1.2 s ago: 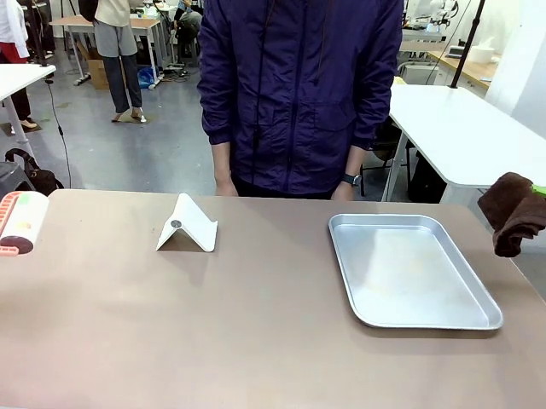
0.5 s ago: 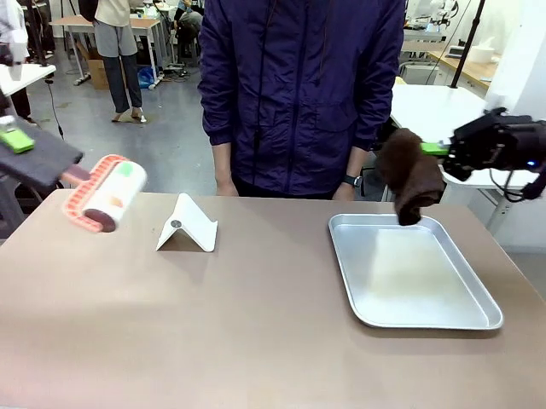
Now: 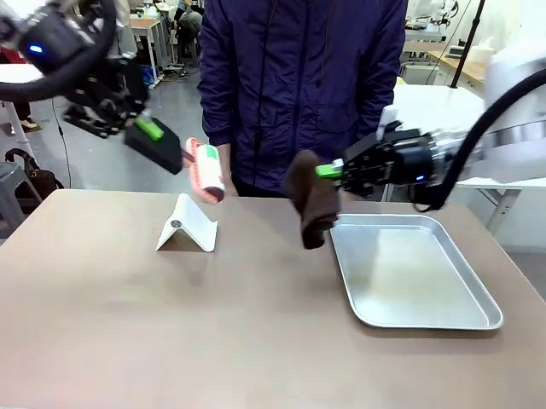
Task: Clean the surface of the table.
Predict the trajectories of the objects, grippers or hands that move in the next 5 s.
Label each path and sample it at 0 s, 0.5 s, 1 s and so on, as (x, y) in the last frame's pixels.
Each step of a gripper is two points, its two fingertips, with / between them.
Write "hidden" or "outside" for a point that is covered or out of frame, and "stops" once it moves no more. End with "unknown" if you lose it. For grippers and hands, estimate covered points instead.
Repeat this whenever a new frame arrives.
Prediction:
pink lint roller with black handle: (180, 159) (186, 179) (191, 196) (190, 198) (189, 201) (195, 203) (199, 205) (198, 206) (197, 209) (197, 210) (192, 213)
brown cloth: (311, 197) (291, 219) (276, 237) (286, 240) (297, 244) (297, 244) (297, 244) (297, 244) (297, 244) (297, 244) (298, 248)
robot's left gripper: (158, 138)/(149, 146) (194, 171)/(185, 176) (181, 176)/(172, 180) (179, 181)/(170, 185) (180, 182)/(170, 186) (187, 183)/(178, 187) (191, 189)/(182, 192) (188, 190)/(180, 194) (189, 193)/(180, 196) (197, 188)/(170, 197) (192, 189)/(165, 197)
robot's right gripper: (319, 177)/(319, 174) (274, 206)/(274, 203) (279, 218)/(278, 216) (303, 227)/(302, 225) (303, 229)/(302, 226) (303, 228)/(302, 226) (303, 228)/(302, 226) (303, 228)/(302, 226) (303, 228)/(302, 226) (306, 232)/(300, 223) (307, 238)/(298, 224)

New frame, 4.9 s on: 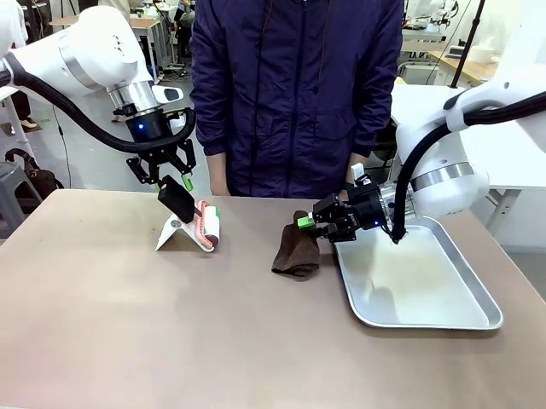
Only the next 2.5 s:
robot's left gripper: (191, 191)/(168, 198) (190, 181)/(154, 192) (173, 182)/(136, 193) (143, 188)/(109, 202) (93, 200)/(73, 224) (57, 158)/(66, 196)
robot's right gripper: (310, 239)/(299, 220) (315, 245)/(300, 224) (328, 244)/(301, 234) (354, 232)/(325, 222) (396, 223)/(386, 190) (446, 219)/(457, 182)

